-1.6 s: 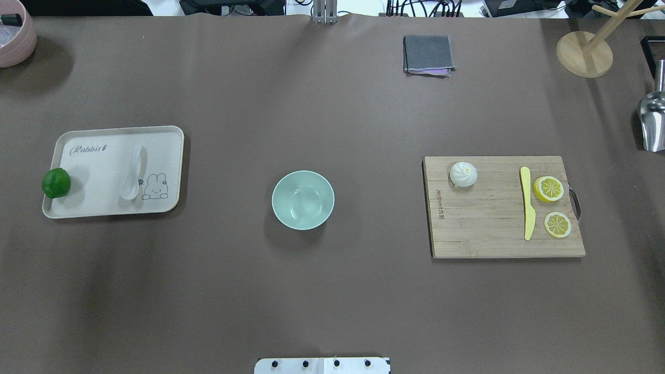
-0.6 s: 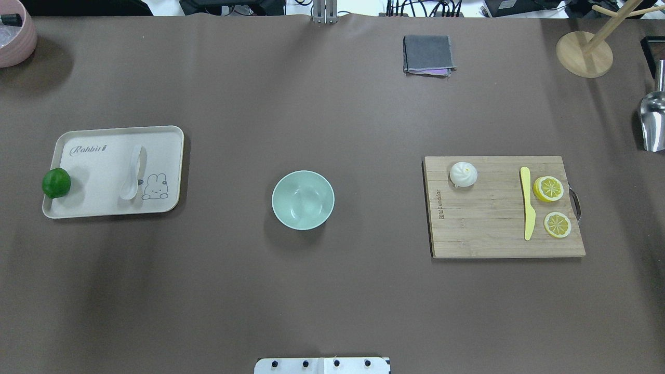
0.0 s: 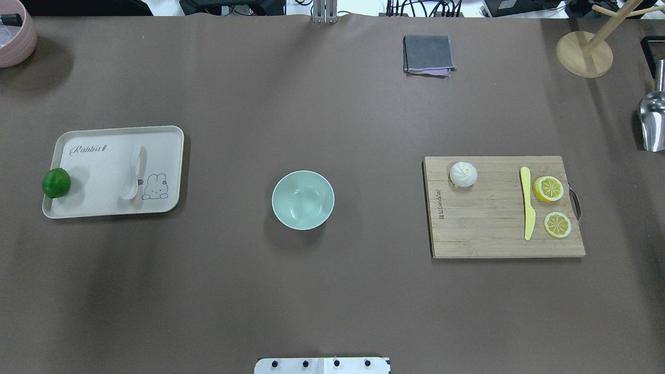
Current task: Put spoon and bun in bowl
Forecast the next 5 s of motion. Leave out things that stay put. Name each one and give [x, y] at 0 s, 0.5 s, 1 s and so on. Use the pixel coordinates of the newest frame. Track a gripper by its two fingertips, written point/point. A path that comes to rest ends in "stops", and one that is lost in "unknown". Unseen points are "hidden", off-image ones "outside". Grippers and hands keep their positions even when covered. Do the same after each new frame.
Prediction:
white ceramic spoon: [132, 175] [132, 175] [132, 175] [132, 175] [133, 175] [134, 175] [136, 175] [150, 174] [238, 173] [288, 186] [303, 194]
robot's left gripper: outside outside outside outside [57, 139]/[93, 142] [119, 156]/[149, 159] [137, 168]/[144, 169] [162, 158]/[164, 158] [248, 157]/[251, 157] [297, 175]/[300, 175] [286, 175]/[316, 174]
robot's right gripper: outside outside outside [649, 157]/outside [586, 162]/[617, 160] [546, 162]/[577, 159] [530, 161]/[560, 159] [527, 160]/[557, 159] [499, 167]/[531, 167] [473, 184]/[506, 182] [451, 186]/[485, 182]

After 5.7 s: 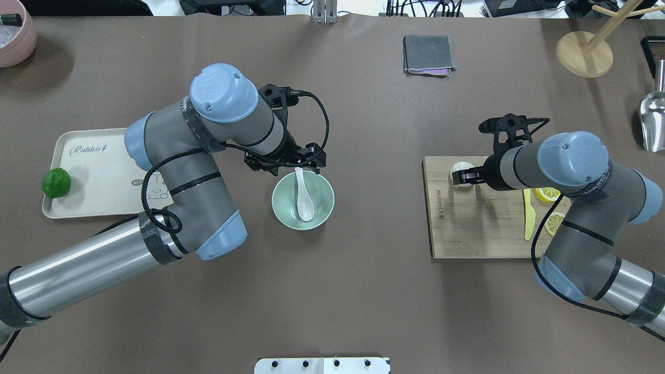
white steamed bun: [463, 173] [459, 169] [455, 165] [414, 164] hidden hidden [310, 212] stops
robot's left gripper: [278, 170]/[316, 169] [258, 160]/[296, 158] [170, 137]/[207, 140] [69, 112]/[103, 120] [35, 102]/[69, 111] [5, 92]/[40, 101] outside/[32, 100] outside outside outside outside
robot's right gripper: [457, 179]/[481, 176] [465, 177]/[473, 176] [452, 169]/[459, 168] [389, 168]/[394, 168] [319, 202]/[324, 203] [301, 205]/[309, 206] [309, 185]/[349, 190] [464, 139]/[506, 137] [631, 127]/outside outside outside

